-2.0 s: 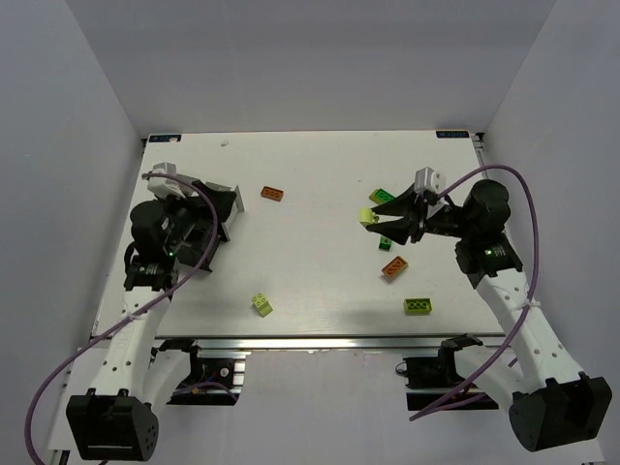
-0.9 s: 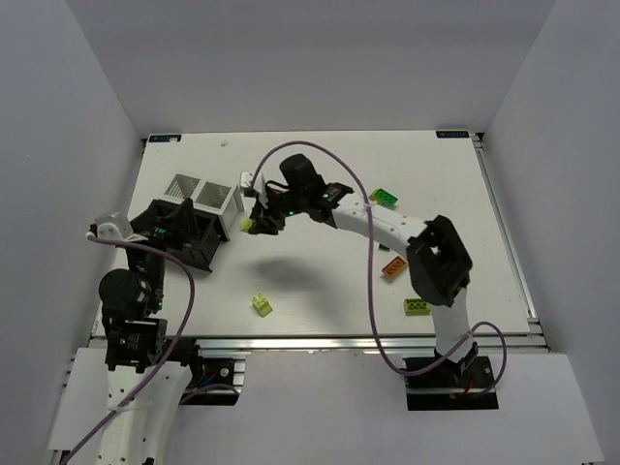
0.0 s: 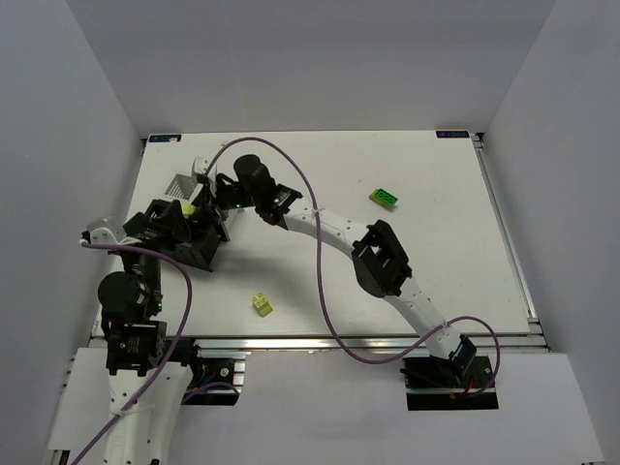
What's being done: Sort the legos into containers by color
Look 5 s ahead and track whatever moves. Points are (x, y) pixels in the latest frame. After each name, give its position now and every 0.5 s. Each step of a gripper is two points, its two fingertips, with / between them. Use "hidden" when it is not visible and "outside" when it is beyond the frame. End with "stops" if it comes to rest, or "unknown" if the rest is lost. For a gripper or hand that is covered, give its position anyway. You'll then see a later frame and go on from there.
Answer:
small lime brick: (188, 208) (197, 238) hidden hidden (197, 238) stops
robot's left gripper: (141, 210)/(175, 199) (145, 211)/(178, 200) (188, 202)/(198, 200) (236, 234)/(255, 228) (240, 275)/(265, 264) (251, 292)/(282, 283) (245, 298)/(274, 288) (249, 299)/(276, 289) (251, 300)/(274, 291) (253, 300)/(273, 293) (259, 298)/(270, 294)
robot's right gripper: (189, 217)/(190, 206) (186, 231)/(190, 209) (254, 197)/(263, 171) (333, 226)/(338, 218) (347, 239)/(357, 220) (354, 230)/(358, 223) (357, 227)/(361, 220) (359, 226)/(363, 219) stops

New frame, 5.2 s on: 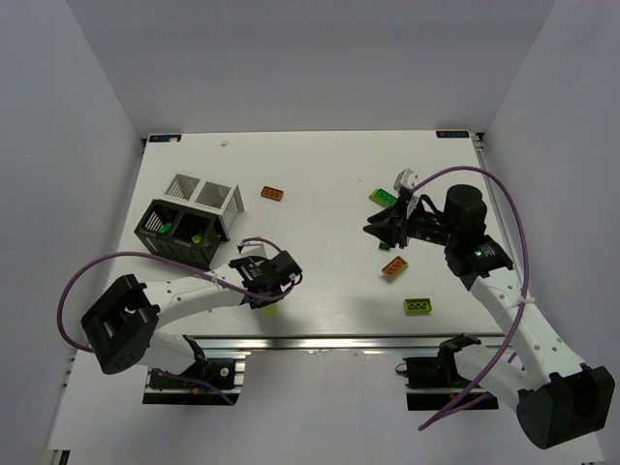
stepped lime brick: (268, 305) (303, 277) (319, 275) (334, 272) (350, 269) (350, 266) (350, 263) stops
robot's left gripper: (261, 298)/(273, 294) (296, 267)/(307, 267) (339, 255)/(346, 263) (348, 257)/(353, 267) (349, 258)/(354, 268) (341, 254)/(346, 264) (263, 199)/(275, 202) (188, 207)/(201, 203) (185, 214)/(197, 209) (181, 217)/(199, 210) (176, 217)/(199, 207)
robot's right gripper: (363, 226)/(367, 219) (360, 240)/(366, 223) (362, 261)/(359, 239) (361, 271)/(354, 247) (355, 270)/(350, 254) (352, 269)/(348, 259) (350, 265)/(348, 255) (350, 260)/(349, 250) stops

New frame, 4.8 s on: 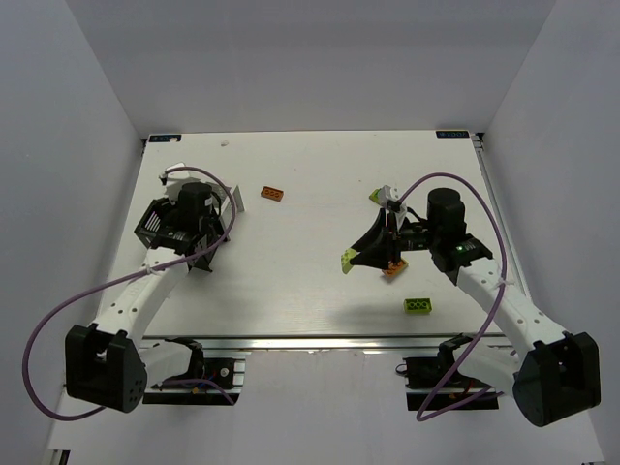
stepped lime brick: (350, 260) (331, 255) (252, 232) (220, 224) (193, 220) (197, 236) hidden hidden hidden hidden hidden
robot's left gripper: (177, 218)/(200, 208) (191, 210)/(191, 210) (163, 206)/(177, 199) (148, 210)/(163, 201) (148, 210)/(164, 201) (153, 210)/(181, 197) (176, 205)/(209, 199) (182, 205)/(215, 200) stops
robot's right gripper: (349, 259)/(349, 249) (338, 259)/(338, 250) (238, 225)/(238, 215) (196, 213)/(198, 203) (192, 221)/(194, 209) (198, 212)/(203, 192) (355, 162)/(374, 147) (375, 186)/(393, 172) (377, 197)/(392, 183) (381, 206)/(394, 194) (384, 209)/(394, 200)

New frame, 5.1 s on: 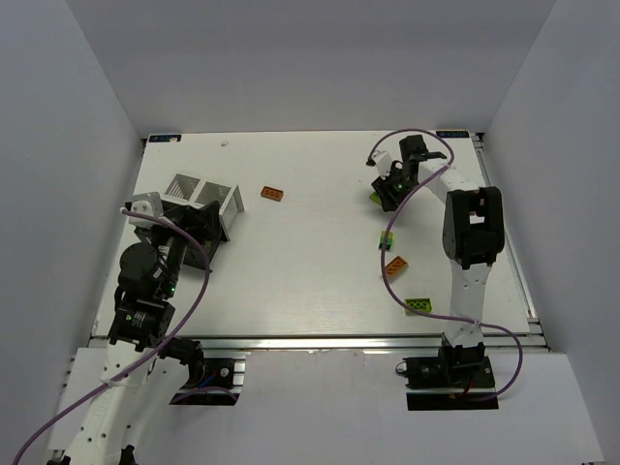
long green brick: (386, 199) (378, 198) (357, 193) (316, 239) (304, 253) (303, 256) (302, 258) (305, 257) (324, 235) (320, 241) (317, 245)
long lime brick: (381, 200) (372, 198) (348, 191) (305, 240) (292, 254) (290, 255) (288, 256) (287, 259) (283, 249) hidden hidden
robot's left gripper: (184, 205)/(216, 200) (204, 203)/(235, 206) (257, 218)/(278, 239) (278, 232)/(290, 260) (284, 239)/(293, 268) (286, 241)/(293, 269) (289, 245)/(295, 266) (291, 252)/(294, 263) (286, 243)/(291, 254) (230, 185)/(242, 185) (186, 185)/(197, 181)
robot's right gripper: (385, 210)/(393, 202) (384, 212)/(389, 205) (357, 202)/(359, 195) (316, 259)/(312, 250) (304, 271)/(300, 260) (303, 275)/(300, 264) (300, 277)/(297, 265) (302, 274)/(300, 262) (320, 250)/(320, 236) (318, 254)/(319, 242) (314, 260)/(316, 248)

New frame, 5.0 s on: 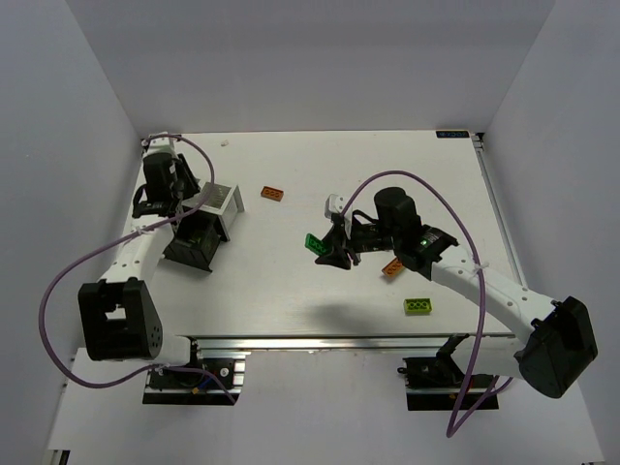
long green brick: (317, 245) (317, 244) (317, 245) (315, 247) (314, 249) (316, 242) (323, 236) (318, 234) (298, 237) (285, 239) (285, 241)
robot's left gripper: (182, 182)/(194, 178) (174, 181)/(185, 177) (172, 179)/(183, 174) (183, 180)/(195, 174) (205, 196)/(219, 192) (231, 214)/(246, 210) (225, 213)/(242, 207) (238, 209)/(252, 206) (266, 224)/(278, 222) (278, 232)/(285, 231) (287, 237)/(288, 236)
robot's right gripper: (314, 260)/(316, 248) (315, 259)/(316, 247) (315, 259)/(316, 247) (314, 261)/(315, 249) (313, 262)/(314, 250) (317, 254)/(319, 242) (326, 246)/(330, 234) (320, 246)/(323, 234) (296, 251)/(299, 238) (288, 251)/(290, 238) (288, 251)/(291, 239)

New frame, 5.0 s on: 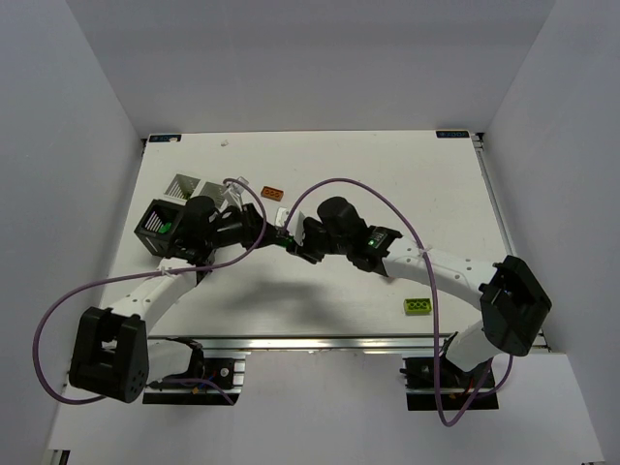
long green brick: (285, 241) hidden (203, 205) hidden hidden hidden hidden hidden hidden hidden hidden
robot's left gripper: (287, 236)/(289, 236) (269, 232)/(272, 232) (195, 204)/(199, 202) (160, 194)/(164, 191) (154, 209)/(158, 206) (143, 219)/(162, 203) (165, 191)/(191, 176) (242, 176)/(262, 174) (233, 169)/(253, 170) stops
robot's right gripper: (289, 251)/(291, 239) (288, 255)/(296, 223) (296, 254)/(296, 254) (296, 257)/(296, 257) (297, 257)/(297, 257) (298, 256)/(298, 256) (307, 254)/(314, 223) (361, 199)/(378, 184) (368, 224)/(393, 216) (374, 229)/(399, 226) (375, 239)/(396, 238)

